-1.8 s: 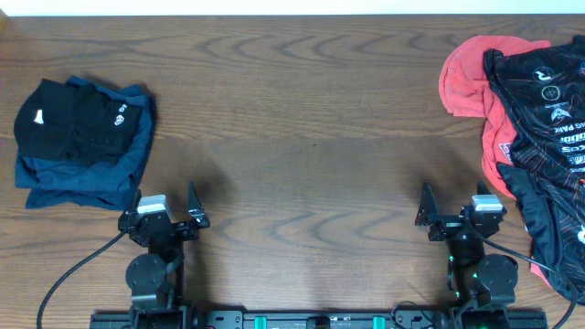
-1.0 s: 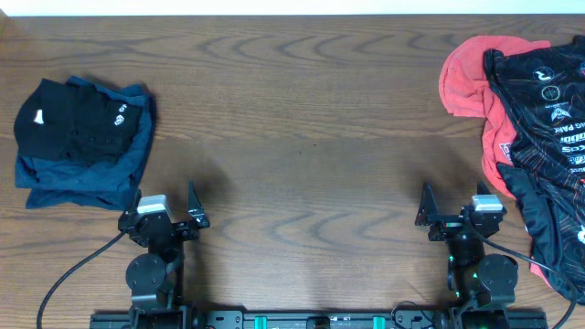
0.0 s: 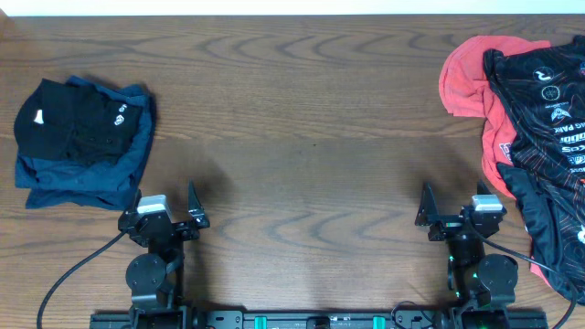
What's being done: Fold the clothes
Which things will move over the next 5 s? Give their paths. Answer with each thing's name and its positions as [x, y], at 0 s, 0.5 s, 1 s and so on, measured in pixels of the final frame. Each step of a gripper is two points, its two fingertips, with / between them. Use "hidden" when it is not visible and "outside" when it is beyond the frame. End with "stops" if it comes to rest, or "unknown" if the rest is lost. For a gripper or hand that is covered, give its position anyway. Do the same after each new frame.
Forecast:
black printed jersey: [554, 151] [554, 151] [554, 151] [554, 150] [554, 149] [554, 148] [550, 128] [494, 134] [462, 136] [439, 134] [424, 133]
robot's left gripper: [142, 190]/[191, 183] [157, 197]/[203, 191] [152, 185]/[199, 177] [155, 186]/[202, 177] [156, 186]/[203, 177] [156, 186]/[203, 177] [156, 186]/[203, 177] [156, 186]/[203, 177] [156, 185]/[203, 177] [168, 170]/[213, 163] [241, 173]/[280, 171]
robot's right gripper: [426, 183]/[476, 182] [425, 186]/[475, 185] [440, 160]/[491, 164] [518, 145]/[569, 165] [531, 175]/[572, 199] [539, 189]/[539, 189] [519, 108]/[519, 108] [359, 132]/[359, 132] [287, 111]/[287, 111] [336, 81]/[362, 73] [432, 104]/[471, 106]

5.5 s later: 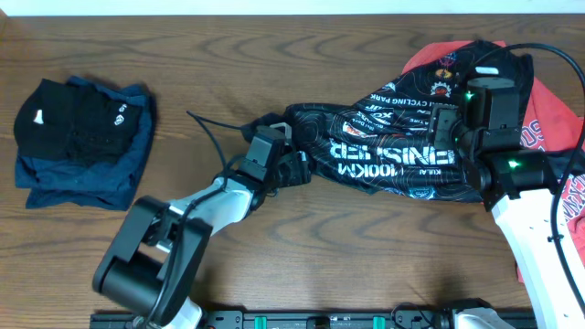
black printed jersey: [422, 133] [405, 128] [380, 124] [362, 124] [344, 125] [336, 125] [334, 126] [315, 129] [308, 130] stops
robot's left gripper: [291, 166]/[312, 163] [268, 145]/[269, 145] [159, 88]/[161, 88] [223, 154]/[258, 142] [292, 185]/[328, 173] [337, 185]/[361, 178] [332, 191]/[333, 191] [227, 164]/[228, 164] [183, 177]/[207, 162] [217, 210]/[252, 188] [243, 214]/[271, 193]
robot's right gripper: [436, 113]/[474, 116] [437, 117]/[476, 120] [440, 119]/[478, 123] [450, 125]/[489, 130] [452, 126]/[492, 131] [453, 127]/[492, 132] [452, 127]/[492, 132] [454, 131]/[494, 136] [468, 144]/[506, 152] [466, 150]/[502, 158] [465, 150]/[501, 159]

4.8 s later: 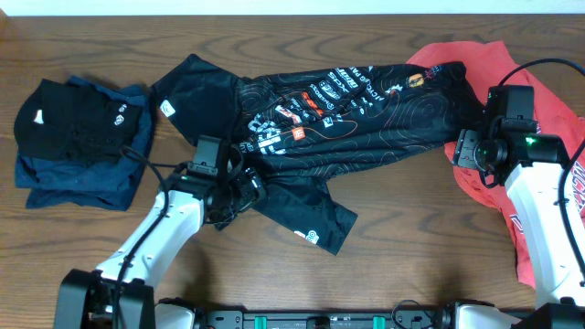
black printed jersey: [305, 131] [306, 131] [300, 132] [293, 134] [284, 135] stops
red t-shirt: [513, 146] [513, 146] [512, 146] [512, 146] [512, 146] [521, 151] [530, 158] [541, 173] [551, 187] [551, 181] [551, 181]
robot's left gripper: [237, 212]/[267, 191] [264, 204]/[283, 189] [272, 207]/[273, 207] [211, 204]/[211, 203] [177, 203]/[177, 202] stops
robot's right gripper: [465, 150]/[501, 159] [464, 150]/[500, 159] [464, 150]/[500, 159] [455, 127]/[481, 131] [456, 96]/[456, 96] [438, 105]/[438, 105] [530, 117]/[530, 117] [557, 131]/[561, 133] [485, 120]/[511, 129] [425, 154]/[451, 162] [418, 161]/[441, 173]

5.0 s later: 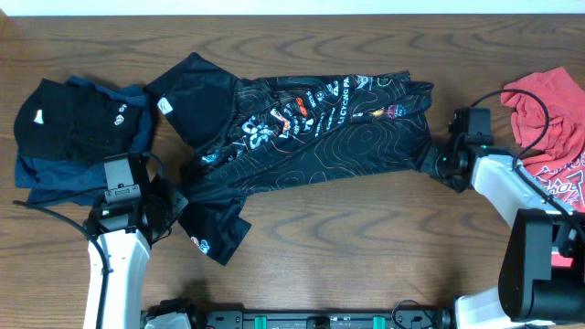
black printed jersey: [284, 135] [284, 135] [285, 136] [289, 133] [291, 112] [308, 101] [326, 89] [302, 48] [284, 24] [331, 95] [342, 129]
robot's left gripper: [175, 204]/[176, 204] [175, 204]/[176, 204] [175, 204]/[176, 204] [190, 183]/[191, 183] [154, 101]/[155, 101] [100, 44]/[101, 44] outside outside outside [222, 141]/[223, 141] [231, 217]/[232, 216]
robot's right gripper: [418, 161]/[441, 173] [418, 150]/[438, 163] [423, 155]/[423, 155] [463, 142]/[463, 142] [543, 76]/[543, 76] outside outside outside outside [530, 123]/[530, 123] [501, 191]/[501, 191]

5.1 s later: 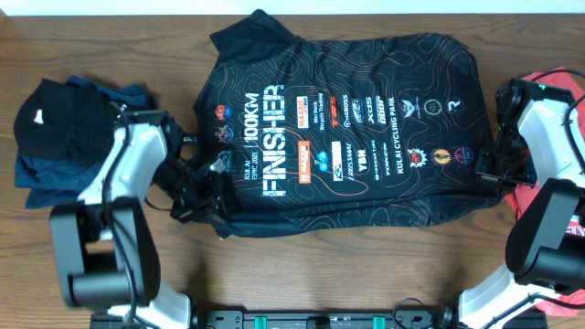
black printed jersey: [342, 133] [340, 131] [335, 117] [335, 112] stops
robot's left gripper: [229, 224]/[230, 223] [216, 211]/[217, 211] [213, 164]/[214, 164] [215, 141]/[216, 141] [223, 121]/[224, 120] [215, 121]/[236, 115] [216, 171]/[237, 162] [250, 178]/[270, 179] [262, 184]/[280, 190] [266, 186]/[266, 187] [268, 109]/[269, 109]
robot's right gripper: [499, 197]/[499, 197] [515, 185]/[515, 185] [509, 156]/[509, 156] [499, 141]/[499, 141] [494, 132]/[494, 132] [484, 120]/[500, 129] [476, 154]/[490, 162] [474, 159]/[488, 167] stops

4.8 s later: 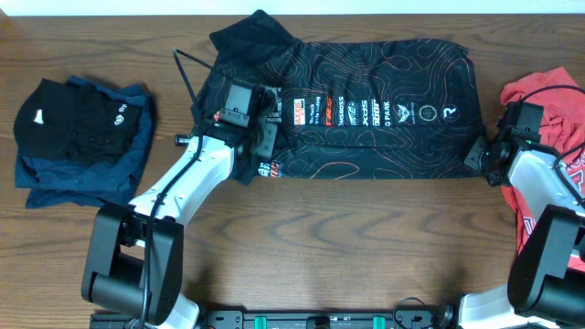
robot's left gripper: [264, 129]/[265, 130] [260, 107]/[276, 112] [214, 126]/[236, 125] [229, 141]/[234, 141] [201, 136]/[217, 133] [201, 123]/[221, 119] [207, 145]/[226, 141] [209, 147]/[227, 143] stops
robot's right gripper: [474, 159]/[489, 167] [475, 158]/[489, 166] [474, 158]/[489, 166] [474, 158]/[489, 166] [476, 157]/[488, 163] [484, 138]/[498, 145] [471, 150]/[484, 156] [471, 146]/[483, 151] [478, 144]/[478, 144] [477, 116]/[484, 119] [476, 149]/[481, 152]

